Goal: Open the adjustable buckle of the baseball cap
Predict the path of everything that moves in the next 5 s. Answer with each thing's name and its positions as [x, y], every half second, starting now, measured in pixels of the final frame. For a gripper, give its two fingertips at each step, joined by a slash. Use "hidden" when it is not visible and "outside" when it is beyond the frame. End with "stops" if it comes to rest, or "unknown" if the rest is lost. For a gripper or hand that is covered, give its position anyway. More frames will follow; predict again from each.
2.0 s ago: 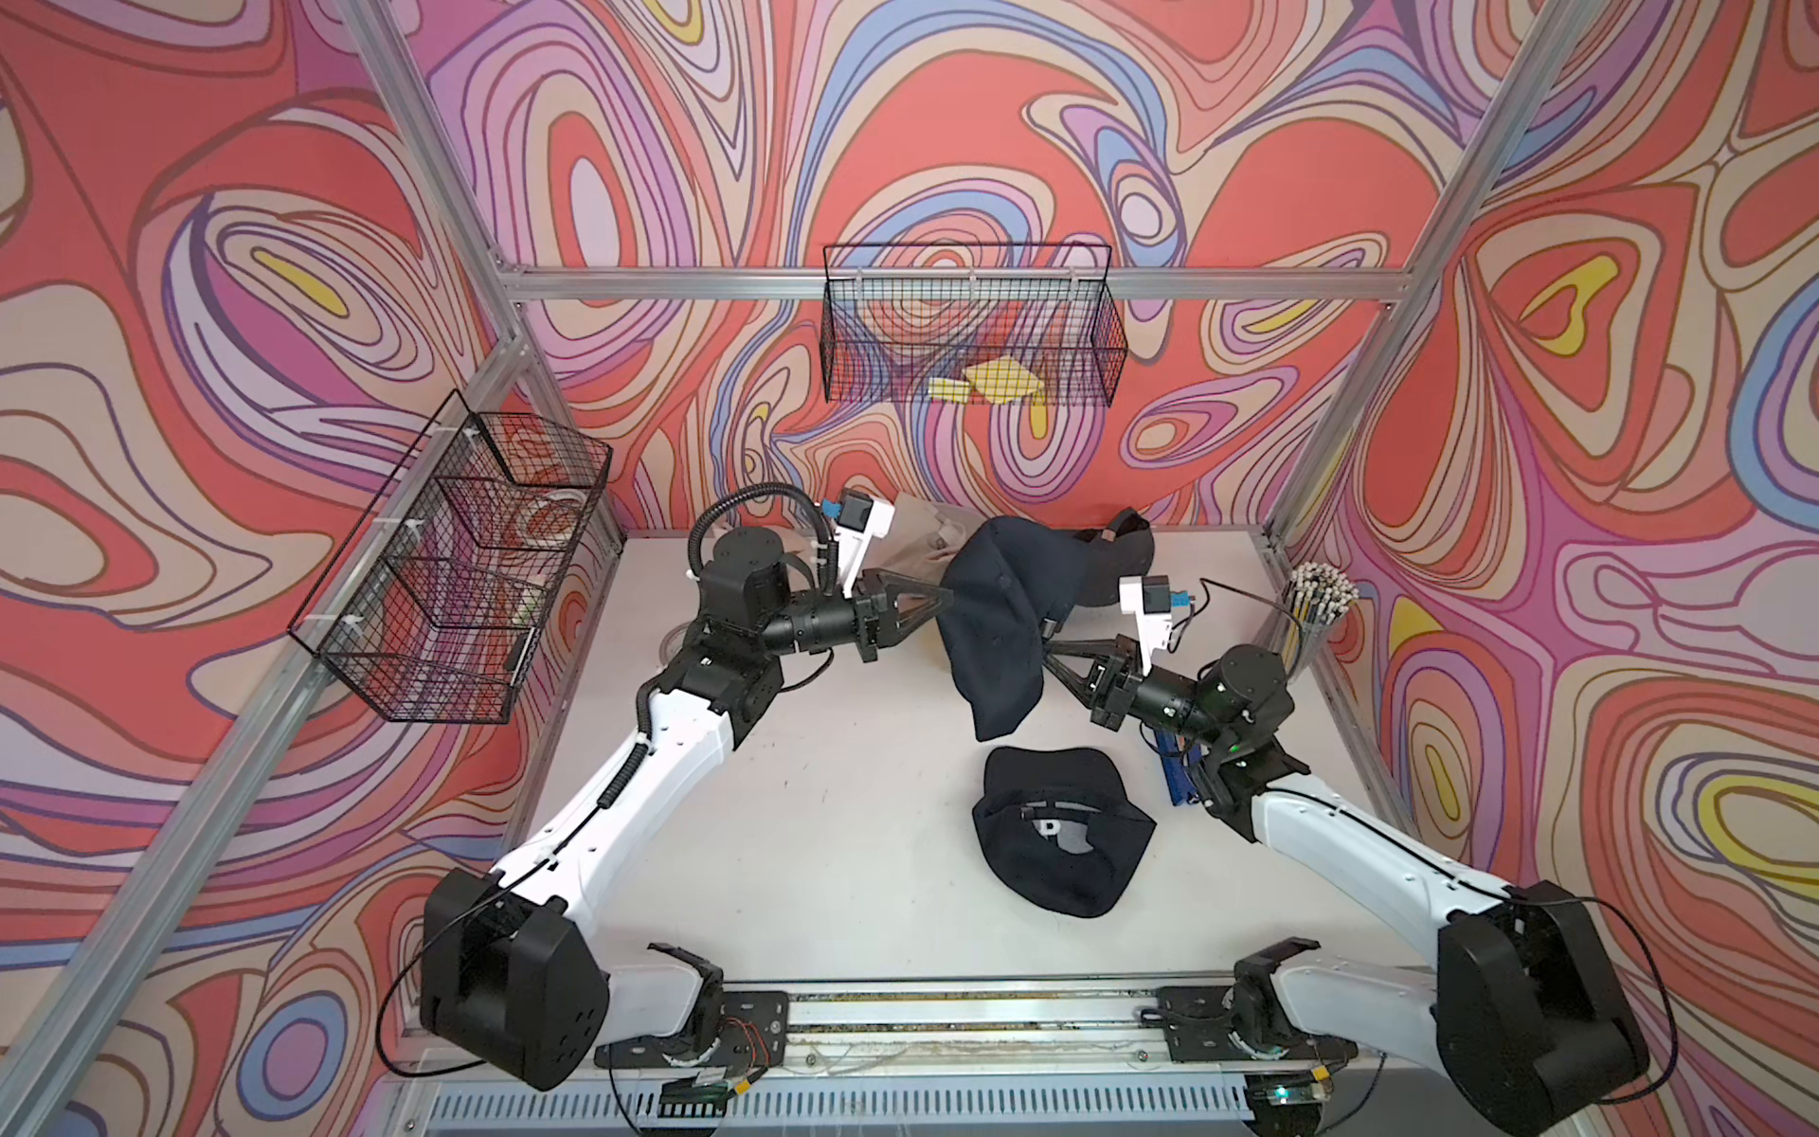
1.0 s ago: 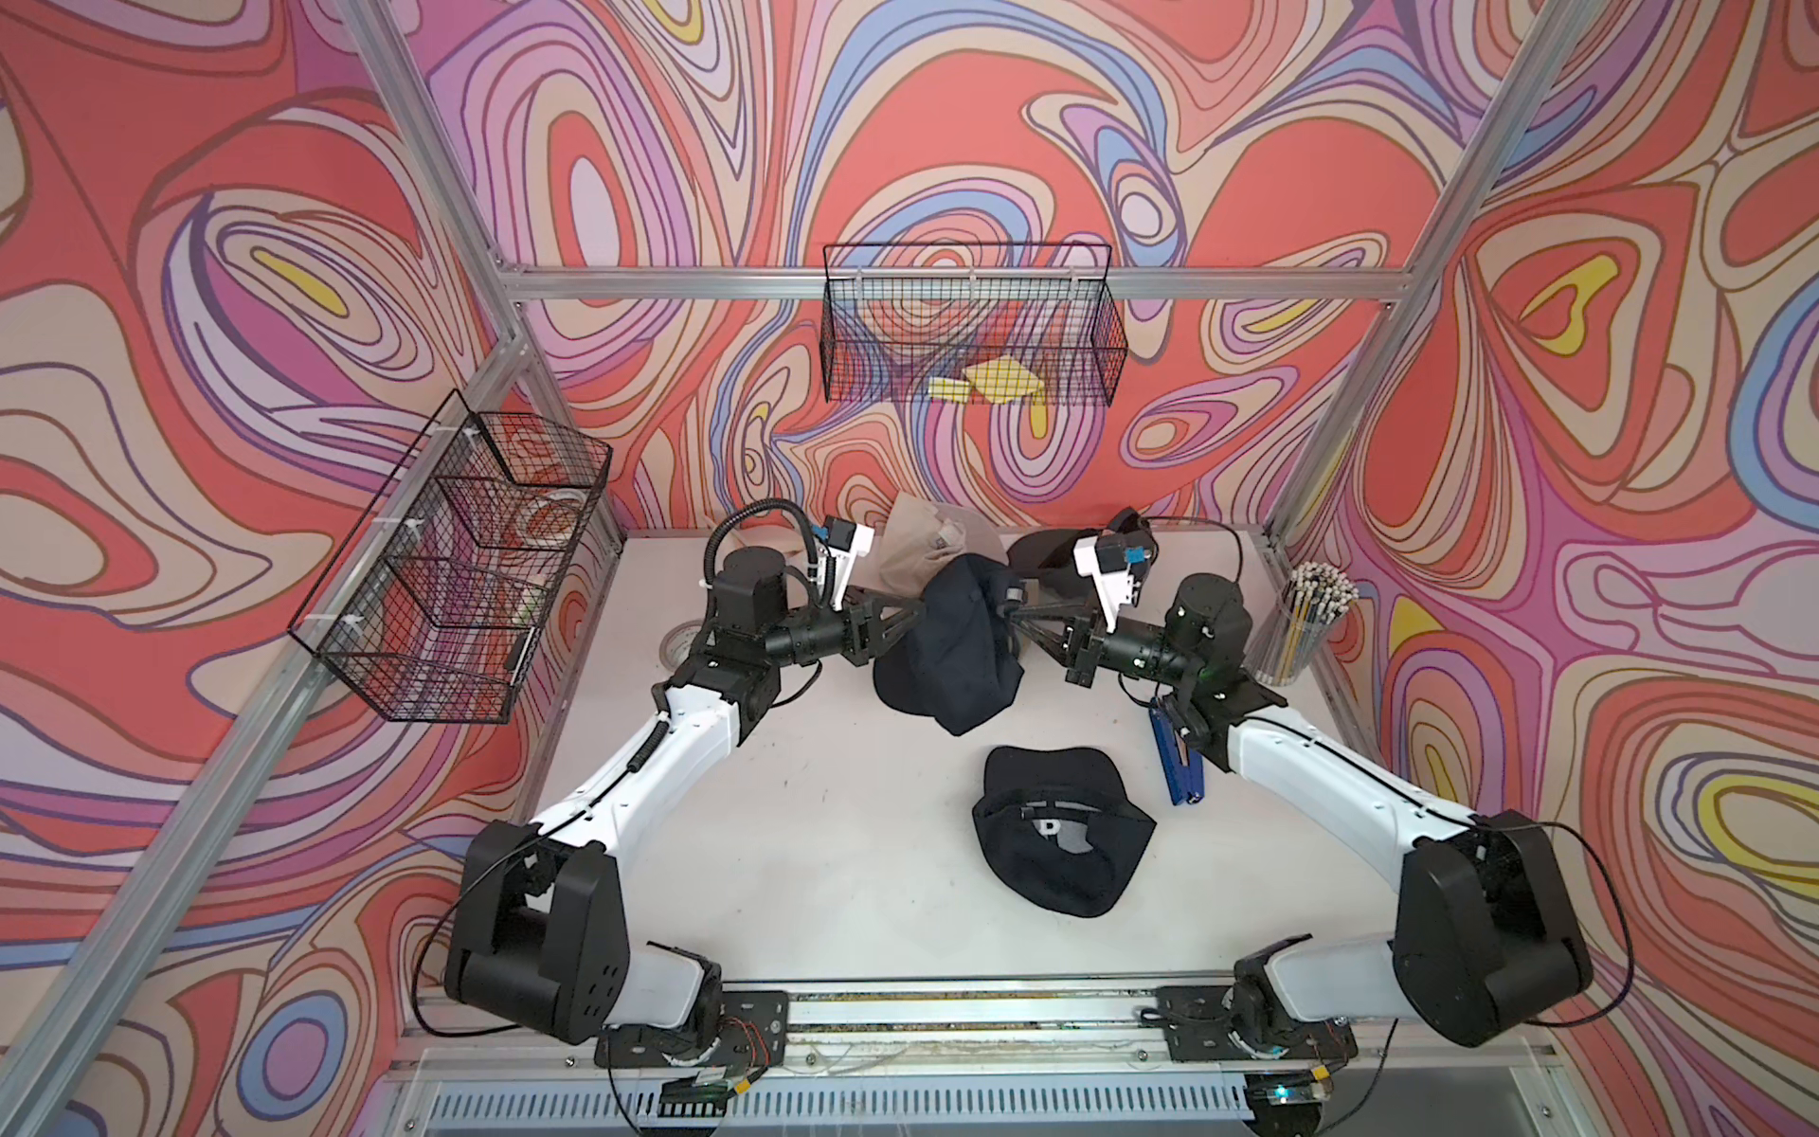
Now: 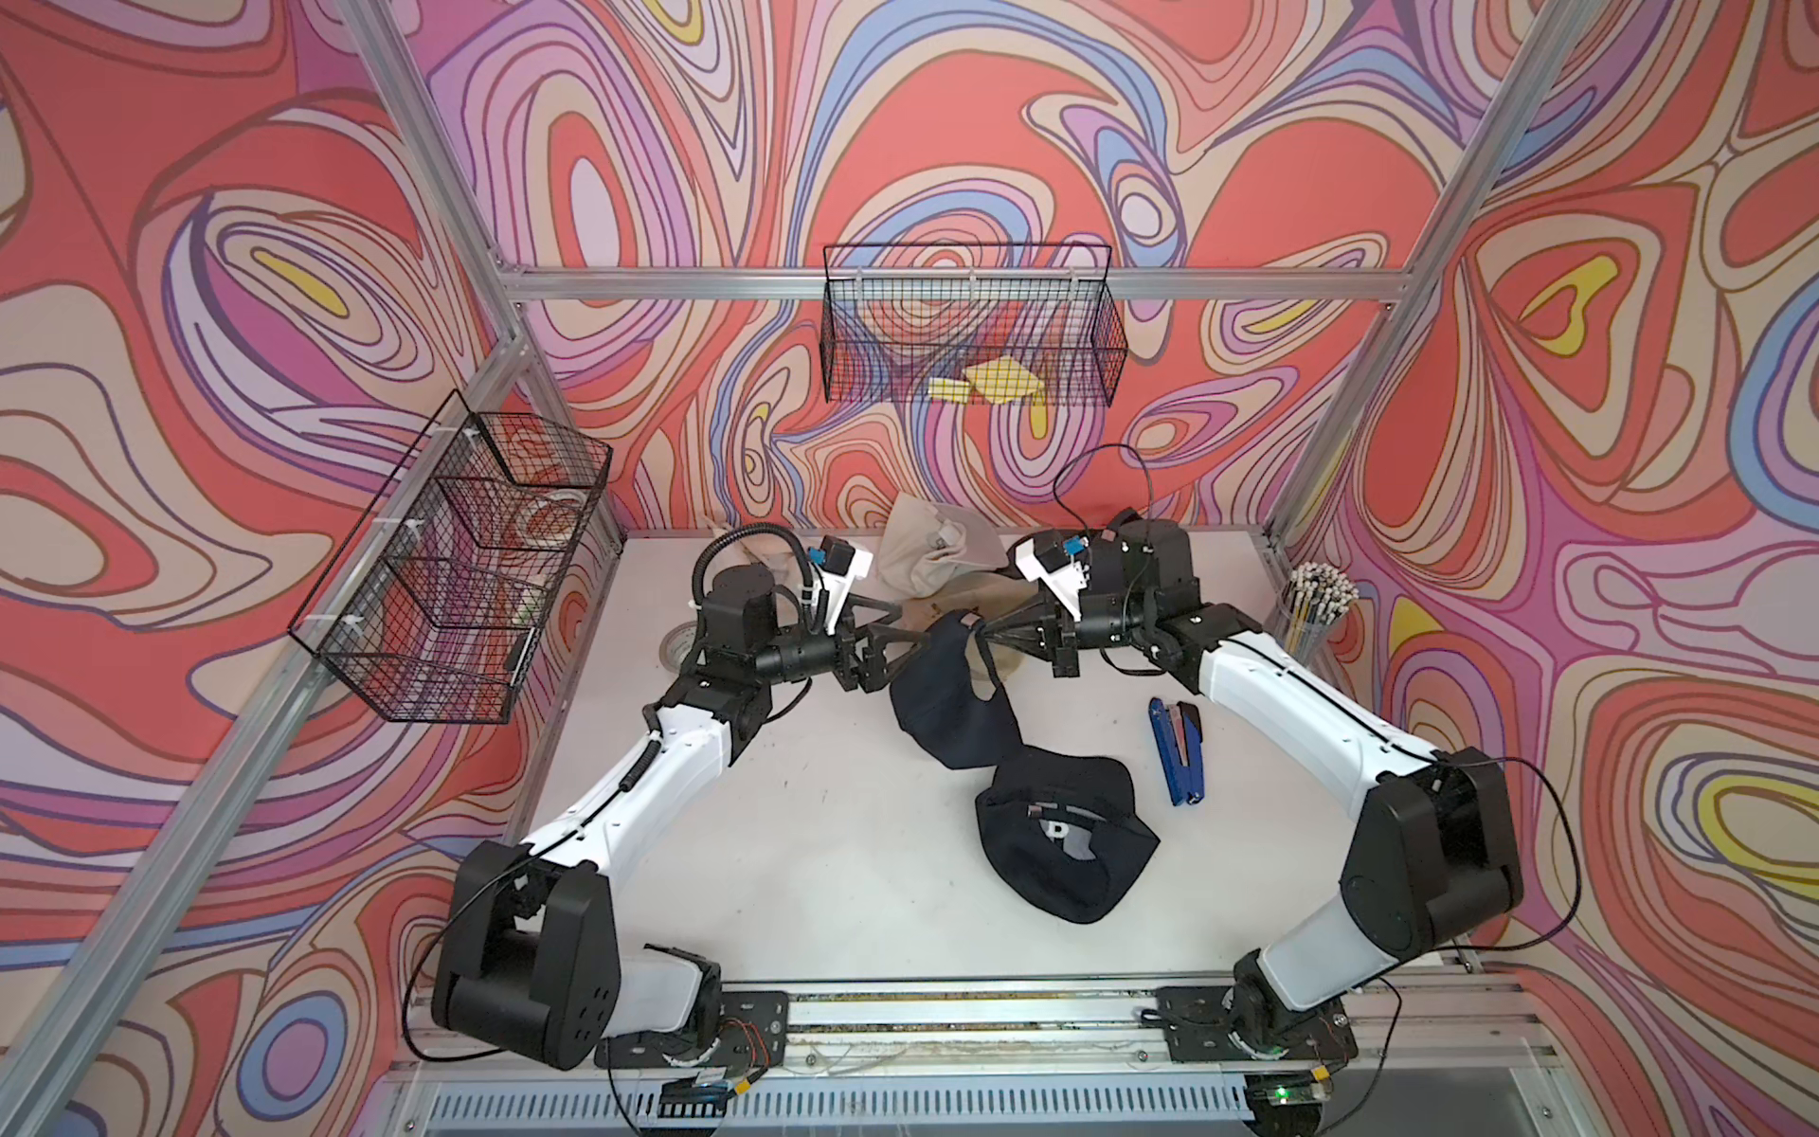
robot's left gripper: [902, 613]/[929, 641] [913, 635]/[942, 665] [926, 650]/[940, 664] [934, 650]/[935, 651] [934, 650]/[935, 652] [936, 655]/[937, 657] [937, 658]/[938, 659] [938, 659]/[939, 660] [940, 660]/[941, 661] [951, 654]/[952, 655] [950, 650]/[951, 651]
robot's right gripper: [983, 634]/[983, 633] [974, 650]/[974, 649] [971, 652]/[971, 651] [972, 645]/[973, 642] [986, 640]/[1001, 616] [957, 608]/[970, 578] [943, 624]/[954, 596] [941, 632]/[948, 613] [956, 638]/[956, 636] [967, 652]/[967, 651] [968, 653]/[968, 652]

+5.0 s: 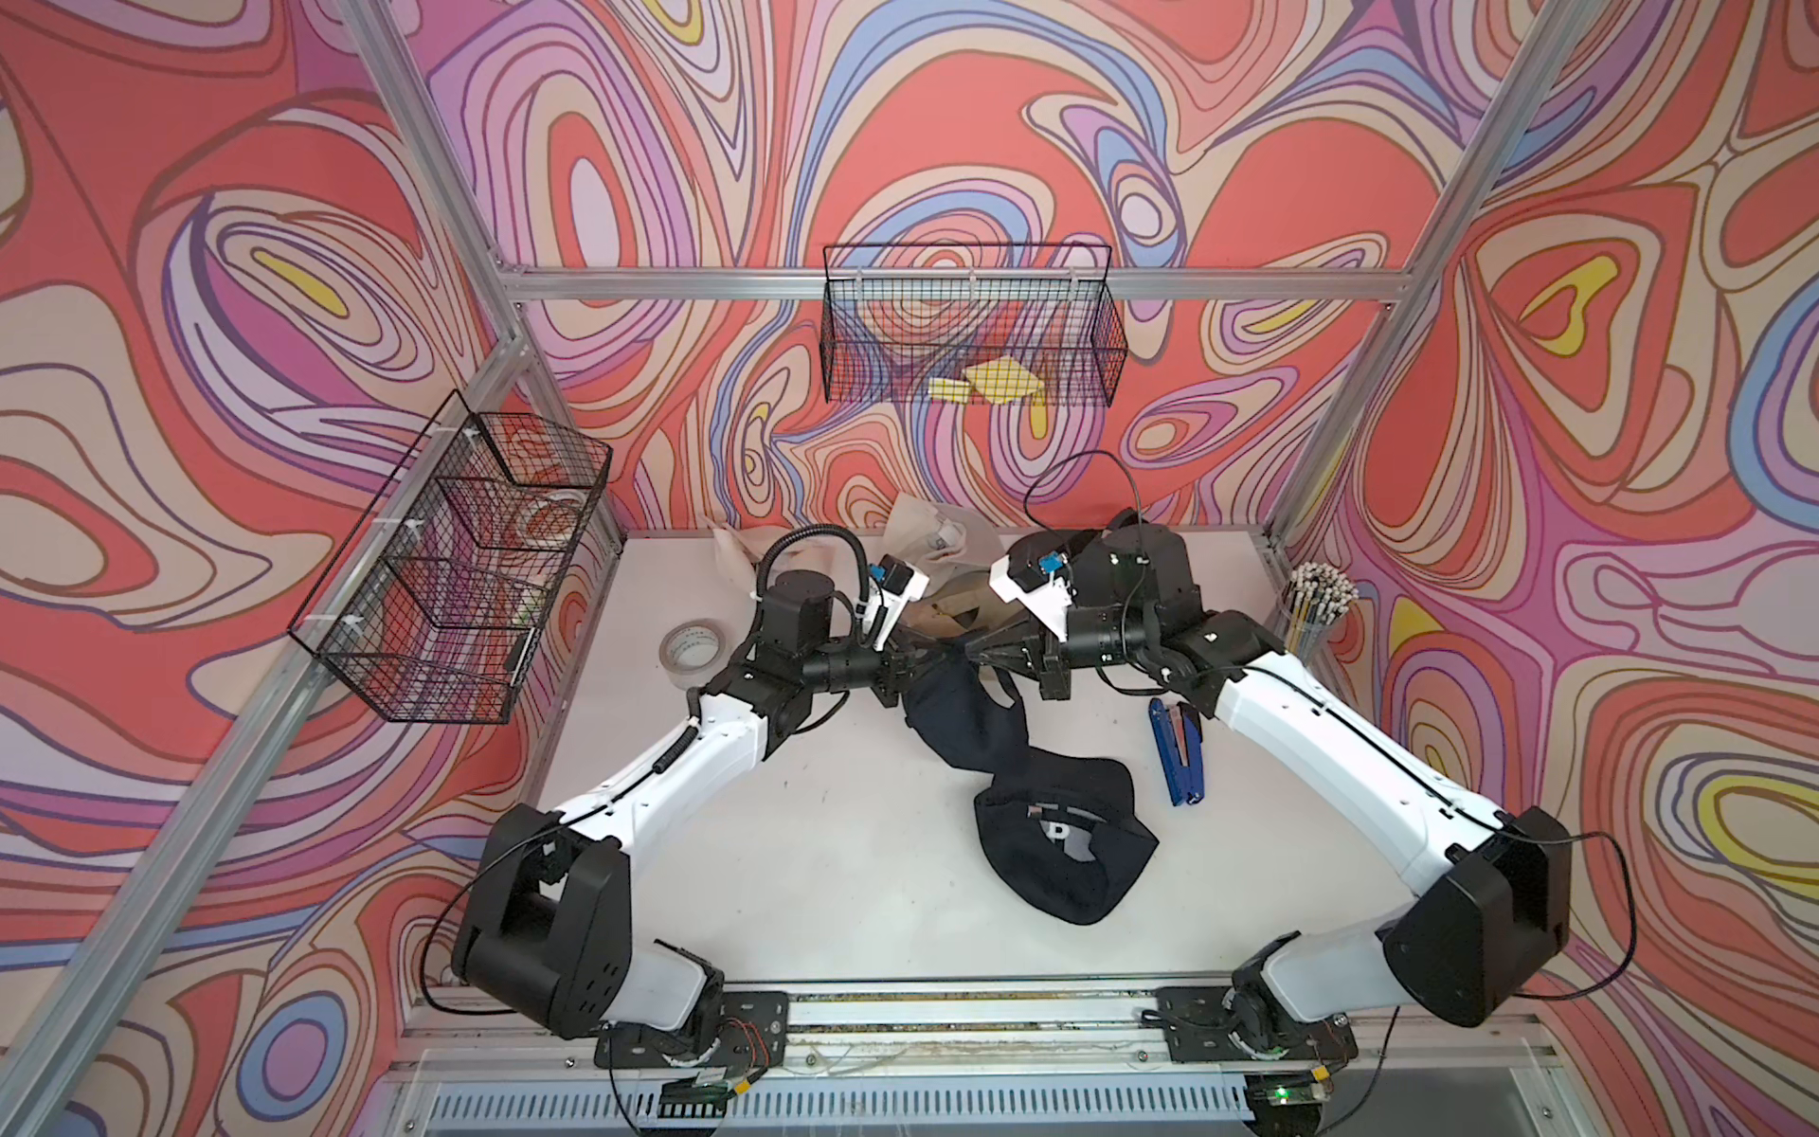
robot's left gripper: [950, 650]/[951, 651] [947, 647]/[949, 648] [934, 646]/[935, 646] [934, 645]/[935, 646] [934, 645]/[935, 646] [924, 640]/[943, 655] [919, 626]/[945, 669] [927, 638]/[943, 691] [944, 642]/[954, 694] [954, 661]/[955, 663] [946, 627]/[947, 629]
robot's right gripper: [968, 653]/[968, 652] [969, 645]/[969, 644] [962, 623]/[975, 597] [950, 623]/[969, 595] [942, 628]/[961, 600] [949, 620]/[950, 619] [939, 645]/[939, 644] [947, 651]/[947, 649] stops

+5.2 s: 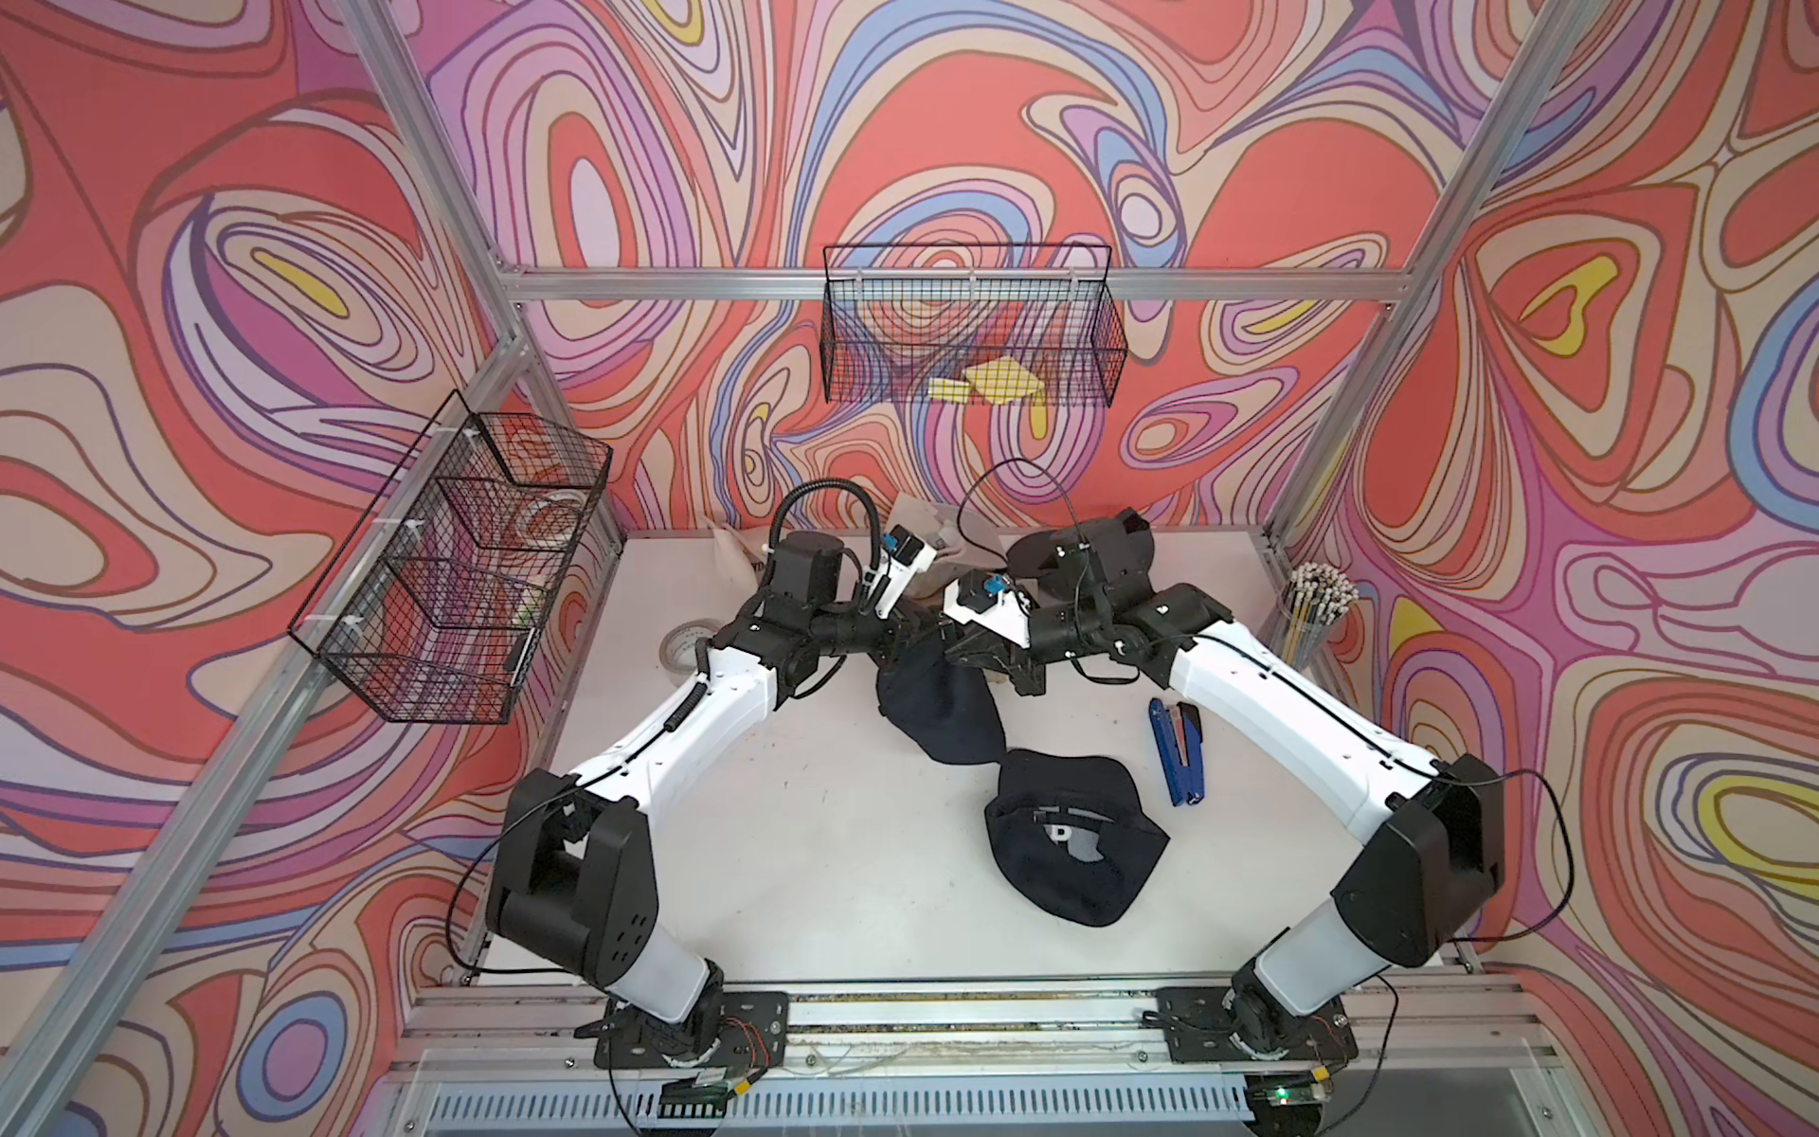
robot's left gripper: [941, 619]/[943, 620] [929, 610]/[931, 611] [937, 605]/[939, 606] [941, 609]/[943, 611] [928, 605]/[947, 623] [902, 608]/[932, 645] [920, 610]/[940, 649] [934, 613]/[946, 642] [945, 621]/[946, 623] [944, 608]/[945, 610] [930, 585]/[931, 587]
robot's right gripper: [950, 659]/[950, 657] [957, 643]/[974, 609] [949, 634]/[967, 612] [946, 627]/[960, 611] [950, 619]/[950, 618] [946, 635]/[947, 634] [948, 642]/[949, 641] [950, 640]/[951, 639] [946, 631]/[947, 630] [970, 620]/[970, 619] [984, 646]/[1013, 622]

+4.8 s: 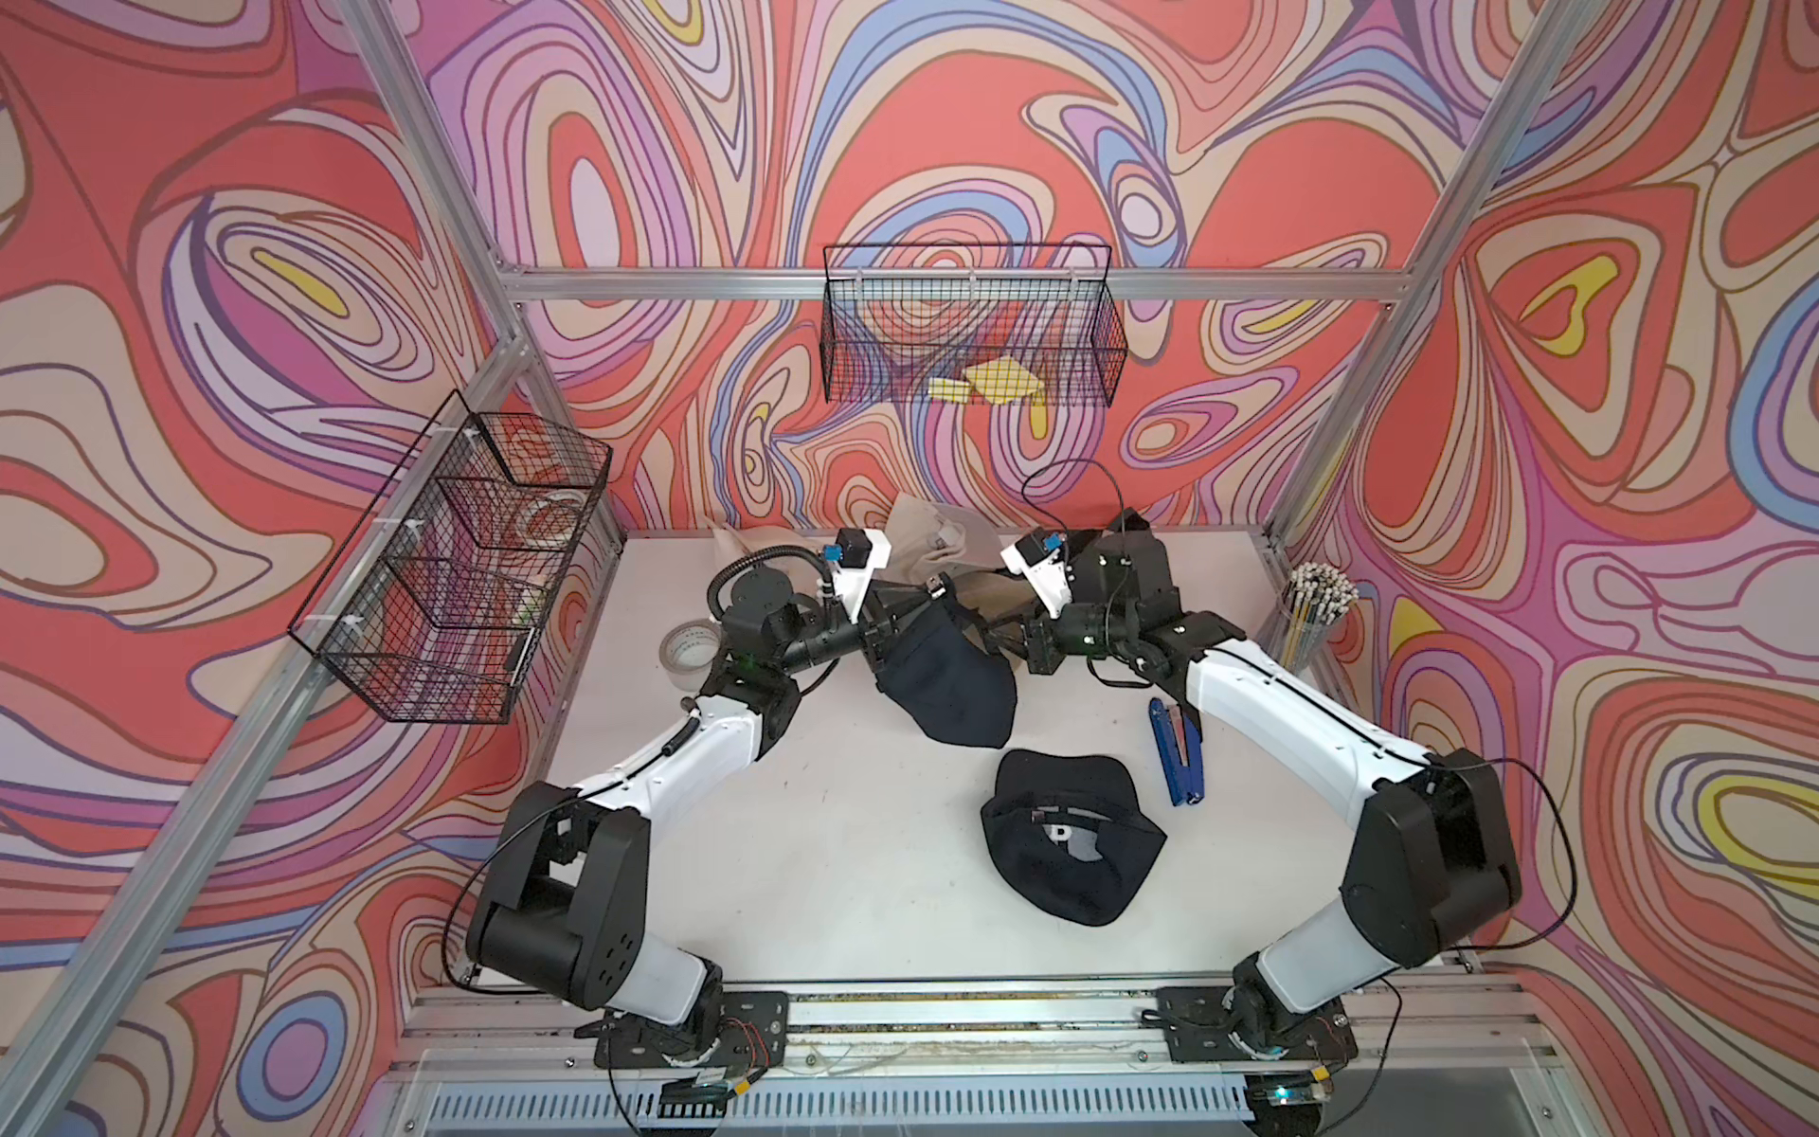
navy cap with white logo: [946, 674] [897, 664] [839, 684] [795, 714] [781, 718] [774, 741] [776, 757] stops
tan cap: [969, 625] [969, 625] [969, 625] [969, 625] [969, 625] [969, 625] [969, 625] [969, 625] [965, 625] [979, 632] [1007, 649]
robot's left gripper: [938, 593]/[939, 595] [894, 573]/[896, 575] [810, 595]/[813, 596] [778, 627]/[780, 628] [765, 638]/[768, 638] [746, 629]/[790, 633] [773, 632]/[818, 635] [818, 629]/[851, 638] [834, 649]/[866, 658] [839, 633]/[874, 648] [862, 615]/[898, 641]
robot's right gripper: [981, 630]/[983, 629] [1005, 625]/[1052, 600] [1010, 634]/[1060, 614] [1003, 634]/[1051, 615] [989, 638]/[1037, 619] [1002, 633]/[1055, 621] [1027, 627]/[1070, 633] [1021, 637]/[1052, 647] [1020, 633]/[1023, 634] [1018, 603]/[1019, 603] [1035, 606]/[1035, 605]

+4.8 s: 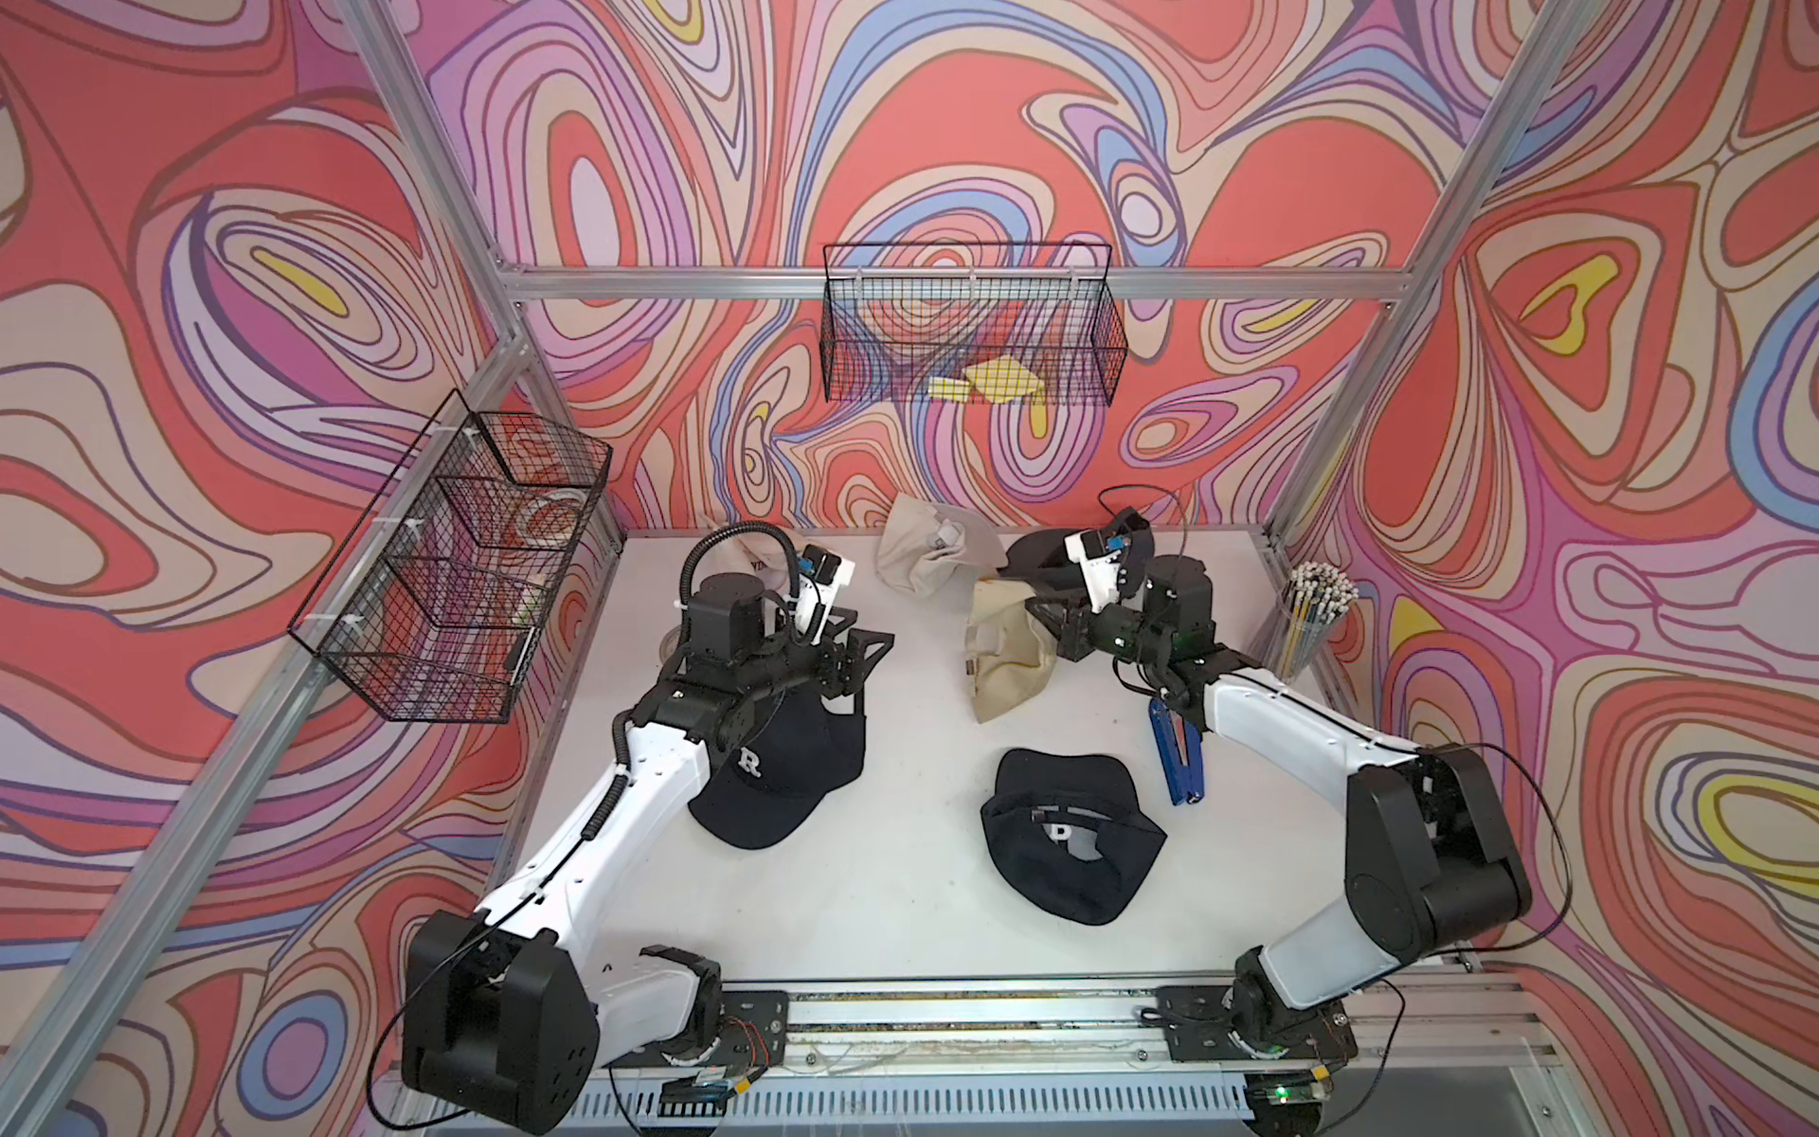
tan cap: [1006, 645] [1008, 656] [994, 688] [987, 697] [985, 699] [977, 677] [966, 648] [966, 633] [966, 627] [977, 631] [998, 630]
robot's left gripper: [857, 617]/[892, 640] [877, 609]/[910, 642] [929, 590]/[958, 643] [941, 609]/[964, 662] [954, 622]/[961, 638] [941, 615]/[942, 617] [913, 596]/[916, 598] [913, 588]/[915, 590] [902, 580]/[920, 589] [904, 571]/[956, 633] [968, 581]/[997, 662]
robot's right gripper: [1028, 603]/[1028, 602] [1033, 611]/[1034, 610] [1013, 638]/[1013, 637] [997, 647]/[998, 646] [995, 644]/[995, 643] [996, 630]/[1043, 600] [1013, 651]/[1063, 632] [995, 650]/[1028, 637] [1001, 641]/[1002, 640] [1022, 620]/[1023, 620] [1034, 627]/[1035, 627]

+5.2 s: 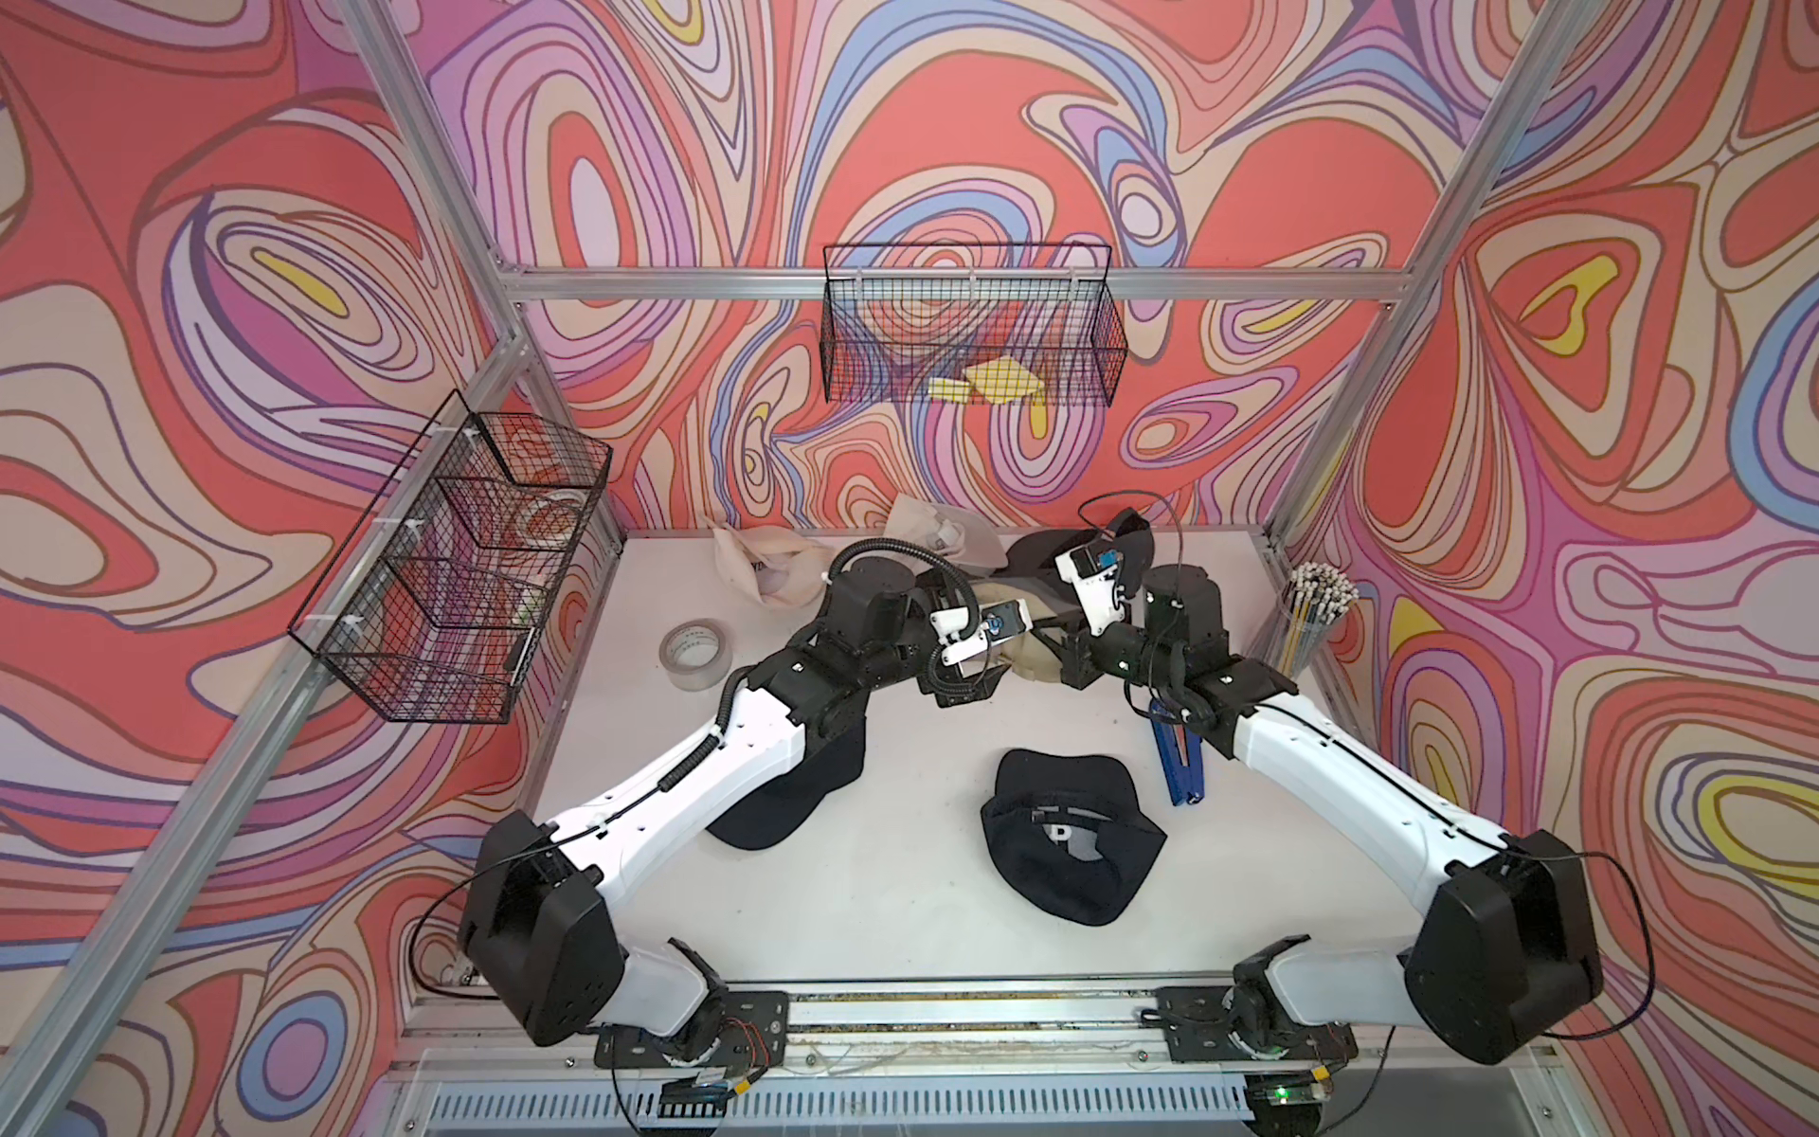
tan cap: [1006, 634] [1018, 648] [969, 629] [924, 601] [920, 609] [925, 613] [924, 604] [916, 616] [920, 627] [918, 655] [915, 665]
robot's left gripper: [983, 581]/[1007, 662] [991, 583]/[1000, 609] [964, 572]/[965, 574] [890, 551]/[893, 552] [882, 567]/[884, 567] [896, 568]/[897, 568] [891, 558]/[911, 567] [885, 517]/[921, 578] [896, 552]/[913, 626] [927, 532]/[930, 614] [956, 576]/[948, 649]
robot's right gripper: [1032, 626]/[1033, 626] [1023, 641]/[1024, 640] [1019, 637]/[1058, 614] [1046, 640]/[1075, 622] [1029, 651]/[1044, 617] [1014, 646]/[1020, 614] [1009, 635]/[1009, 633] [1011, 637]/[1012, 634] stops

